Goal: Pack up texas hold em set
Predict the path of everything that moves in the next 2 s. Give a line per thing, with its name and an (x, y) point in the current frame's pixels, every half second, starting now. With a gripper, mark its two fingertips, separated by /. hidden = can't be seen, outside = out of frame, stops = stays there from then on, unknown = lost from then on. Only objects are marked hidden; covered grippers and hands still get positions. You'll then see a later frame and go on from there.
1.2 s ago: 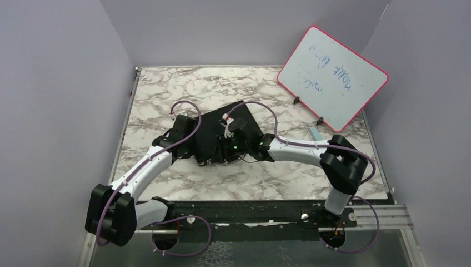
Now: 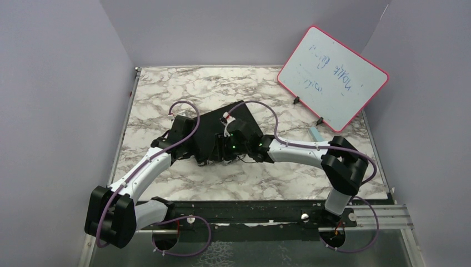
robot's left gripper: (196, 151)/(199, 150) (196, 151)/(199, 150) (196, 151)/(199, 150) (190, 135)/(201, 133) (142, 110)/(171, 111)
robot's right gripper: (209, 159)/(216, 158) (214, 162)/(215, 162) (216, 168)/(216, 168) (236, 149)/(250, 144) (301, 126)/(323, 122)

